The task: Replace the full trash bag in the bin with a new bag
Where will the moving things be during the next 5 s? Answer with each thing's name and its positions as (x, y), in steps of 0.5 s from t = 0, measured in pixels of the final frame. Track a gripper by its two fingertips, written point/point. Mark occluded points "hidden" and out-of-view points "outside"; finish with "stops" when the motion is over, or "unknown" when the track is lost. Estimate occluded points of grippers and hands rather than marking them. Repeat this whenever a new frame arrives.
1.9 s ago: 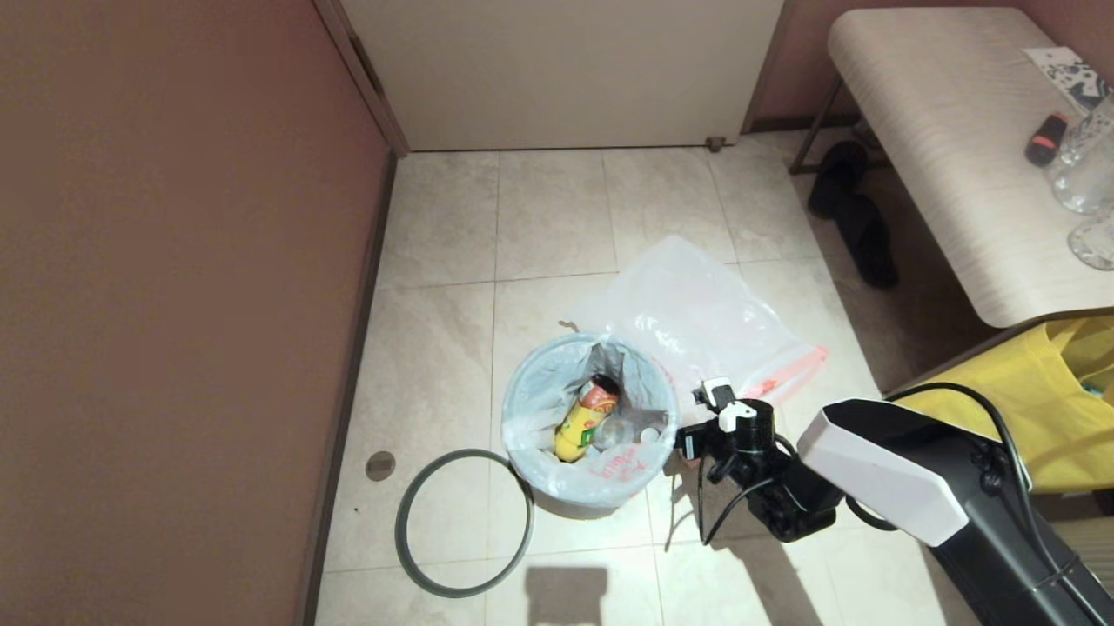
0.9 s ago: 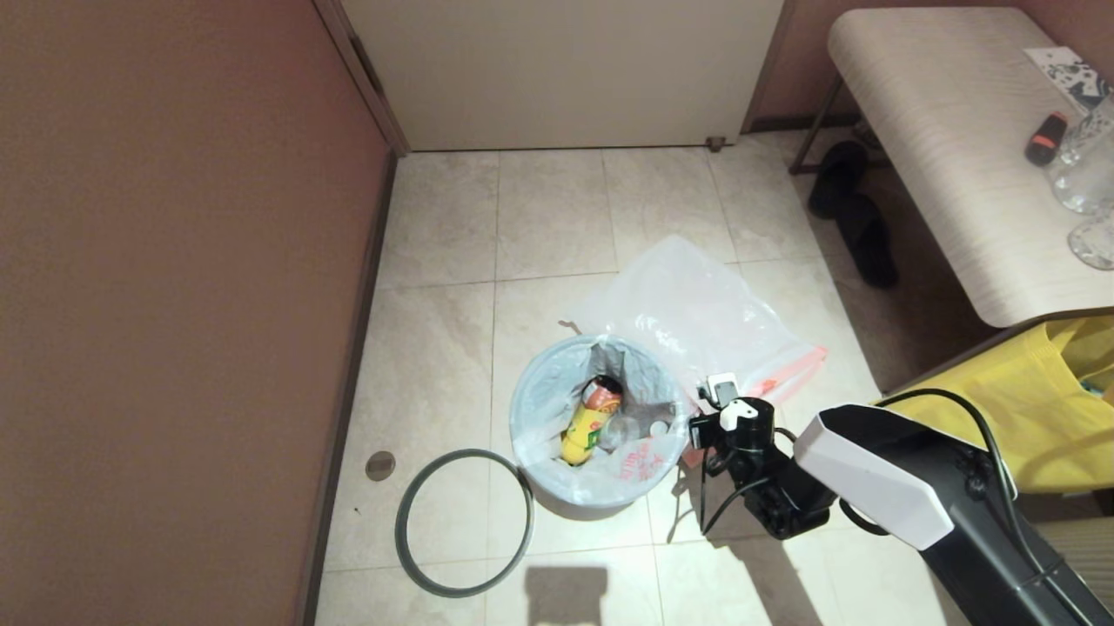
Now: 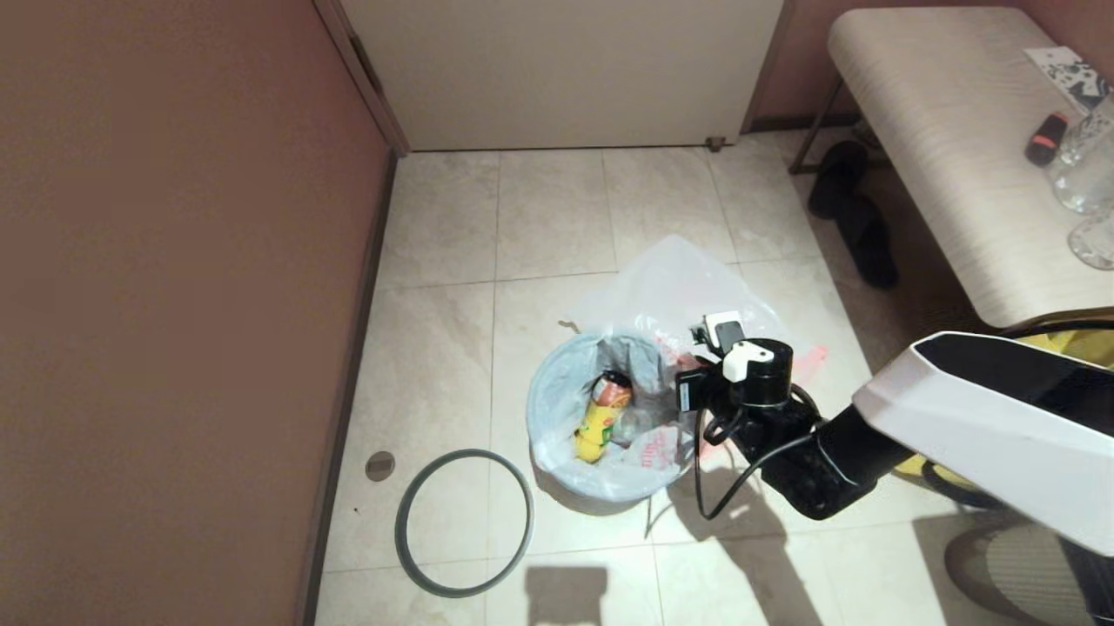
white trash bag with red print: (616, 416) (642, 405) (630, 402) (606, 401) (621, 406) (646, 421) (634, 418) (662, 425) (665, 438) (649, 443) (647, 435)
black round trash bin: (616, 421) (660, 412) (656, 407) (627, 409) (628, 416) (647, 426) (639, 421) (663, 429) (680, 439) (669, 449) (671, 451)
translucent bag with pink edge: (696, 334) (703, 325) (717, 316) stops
robot's right gripper: (696, 358)/(697, 357) (692, 329)/(694, 329) (680, 341)/(682, 341) (641, 349)/(643, 350) (694, 382)/(696, 383) (691, 406)/(692, 407) (687, 389)/(688, 390) (701, 397)/(702, 397) (675, 425)/(676, 425) (664, 417)/(666, 417) (672, 415)/(673, 415)

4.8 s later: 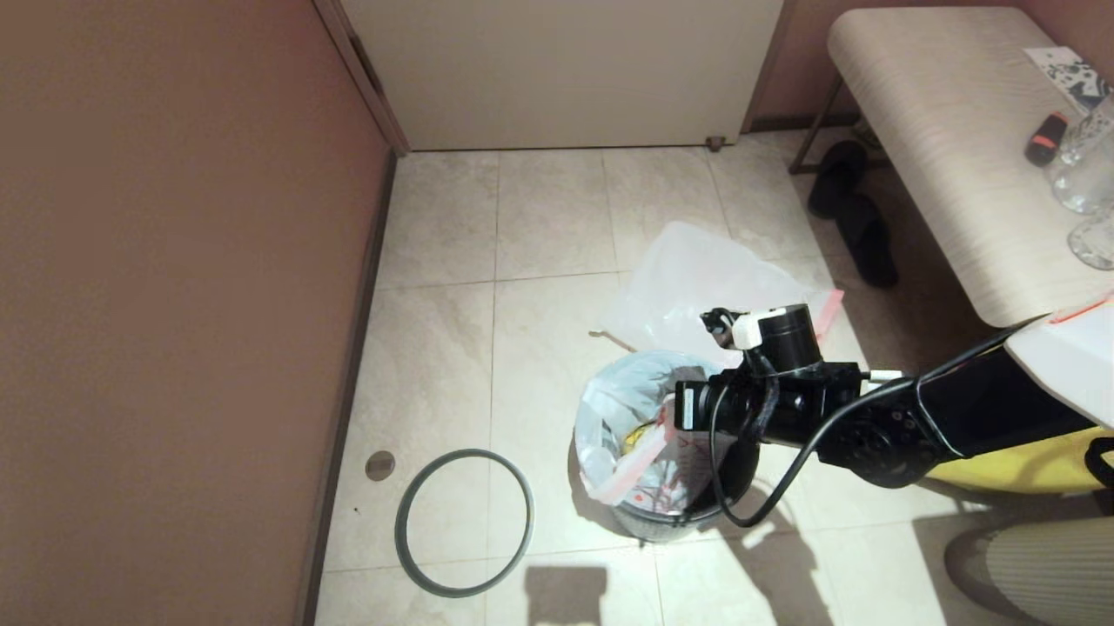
white trash bag with red print: (646, 433) (649, 437) (652, 441) (657, 440) (702, 357) (761, 257) (862, 167) (874, 317) (871, 403) (869, 426) (867, 438)
black round trash bin: (668, 449) (674, 455) (679, 460) stops
robot's right gripper: (672, 399)/(673, 399) (665, 424)/(667, 424) (661, 383)/(663, 383) (683, 342)/(685, 343) (732, 235)/(734, 236) outside outside (1000, 184)/(1002, 184) (1026, 308)/(1028, 309) (988, 419)/(990, 420) (985, 476)/(993, 478)

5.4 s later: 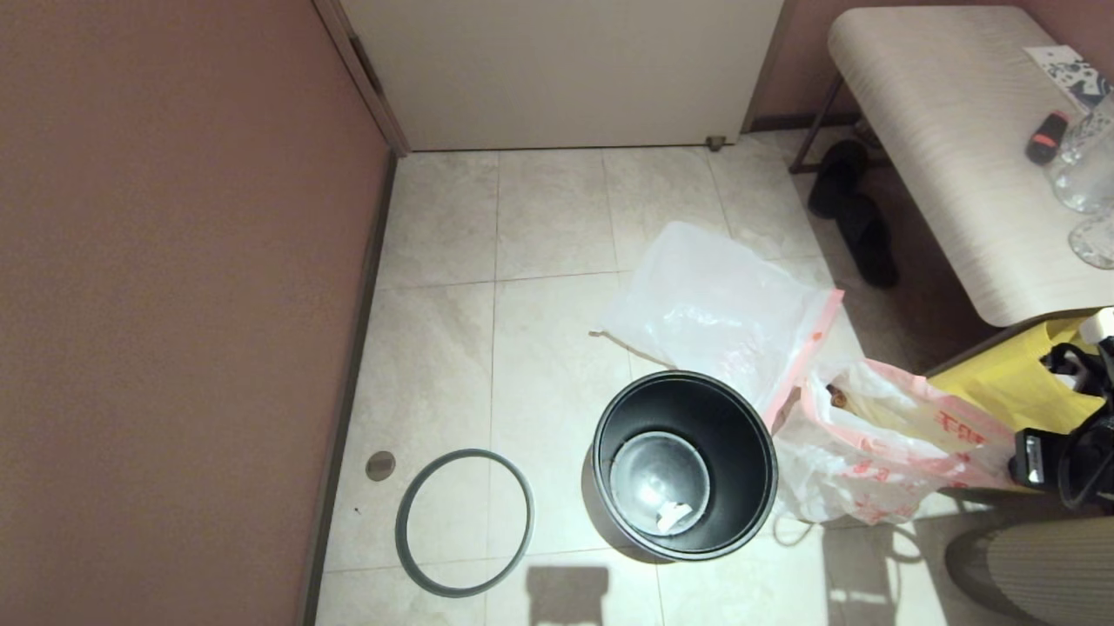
white trash bag with red print: (879, 443) (859, 440) (848, 438) (848, 438) (846, 443) (840, 460) (834, 478) stops
robot's right gripper: (1000, 476)/(1066, 490) (1017, 507)/outside (985, 487)/(1050, 513) (942, 370)/(944, 370) (842, 292)/(843, 292) (866, 364)/(867, 364) (868, 472)/(869, 472) (931, 511)/(932, 511) (889, 419)/(890, 419) (820, 358)/(835, 364) (802, 357)/(835, 358)

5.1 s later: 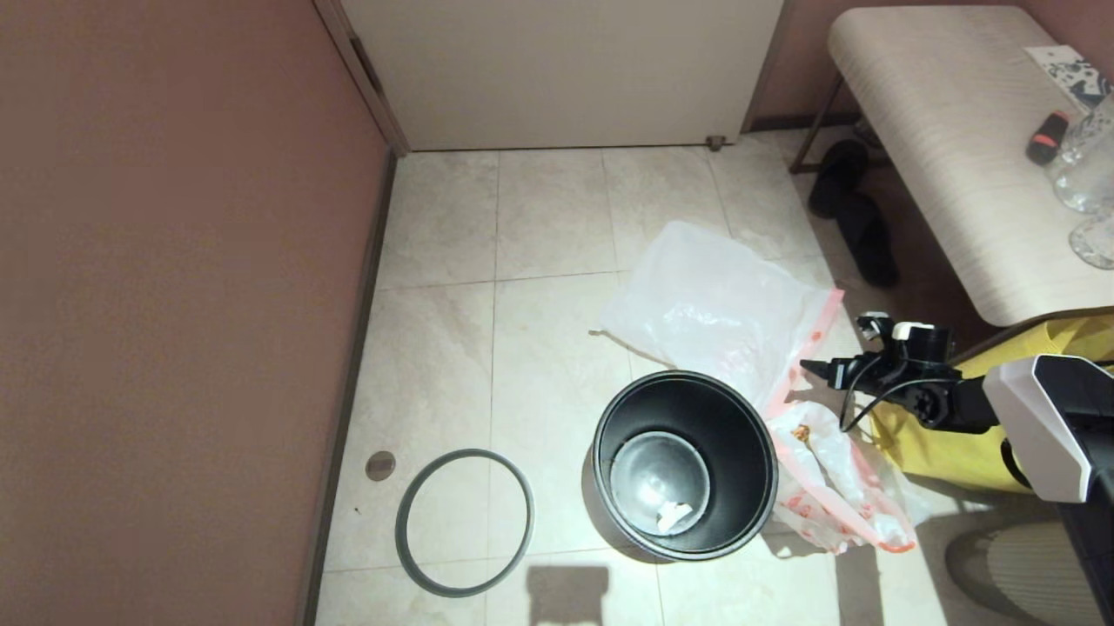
white trash bag with red print: (835, 485) (836, 485) (837, 485) (838, 489) (839, 493) (841, 497) (867, 537) (870, 548) stops
robot's right gripper: (805, 360)/(841, 361) (760, 379)/(794, 380) (750, 371)/(769, 371) (798, 348)/(799, 348) (790, 358)/(791, 358) (781, 406)/(782, 406) (842, 467)/(843, 467) (854, 439)/(855, 438) (822, 354)/(823, 354) (802, 344)/(803, 345) (808, 338)/(810, 339)

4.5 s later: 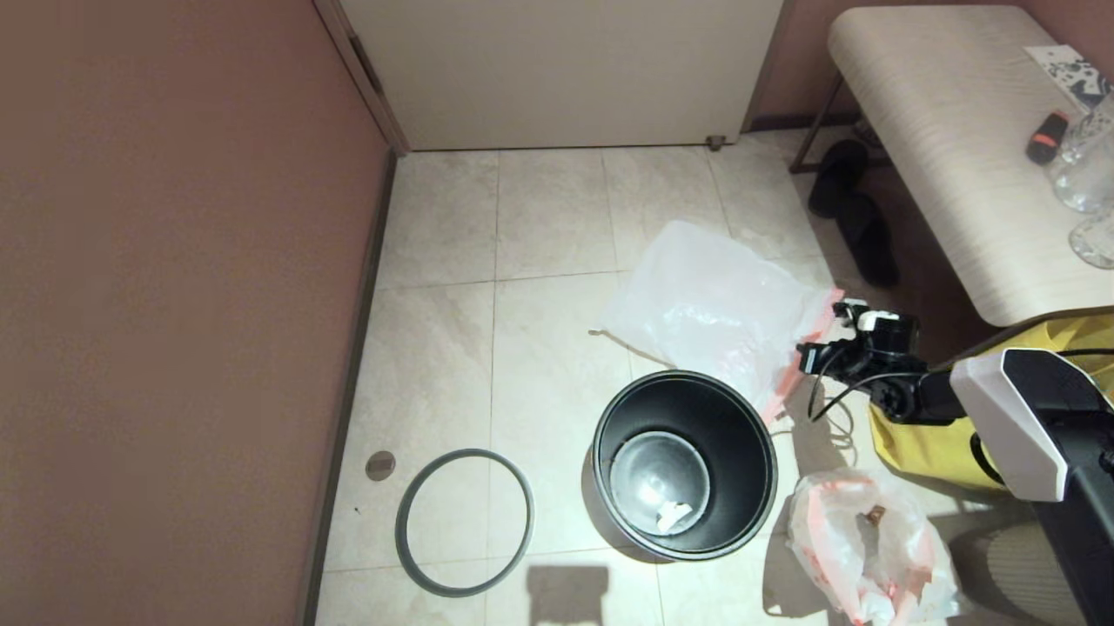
robot's right gripper: (801, 345)/(802, 345) (808, 338)/(811, 339) (802, 337)/(831, 344) (789, 354)/(826, 361) (773, 365)/(810, 370) (748, 370)/(776, 371) (764, 368)/(765, 368) (769, 355)/(770, 355) (778, 349)/(785, 351) (774, 348)/(800, 356) (752, 359)/(783, 367)

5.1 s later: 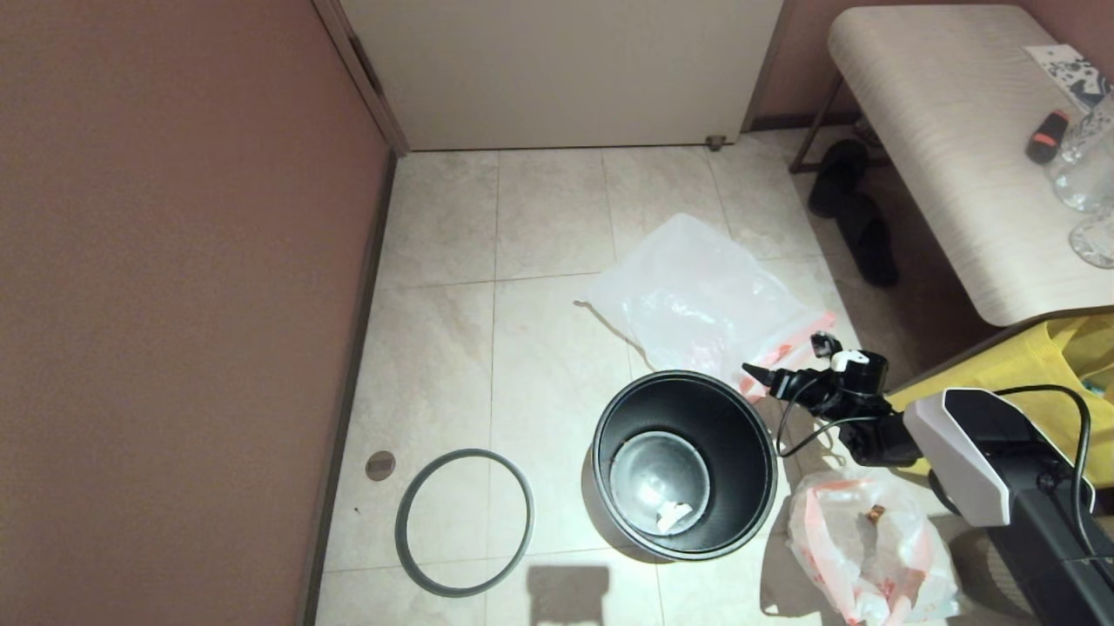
translucent bag with pink edge: (705, 308) (703, 307) (701, 306) (700, 307) (698, 307) (698, 307) (703, 306) (716, 307) (728, 310) (767, 309) (738, 313)
robot's right gripper: (744, 362)/(774, 369) (724, 364)/(755, 371) (722, 365)/(755, 371) (715, 368)/(747, 372) (719, 370)/(736, 372) (727, 371)/(728, 371) (743, 365)/(744, 365) (789, 341)/(790, 341) (814, 312)/(815, 312) (847, 261)/(848, 262) (975, 138)/(976, 139)

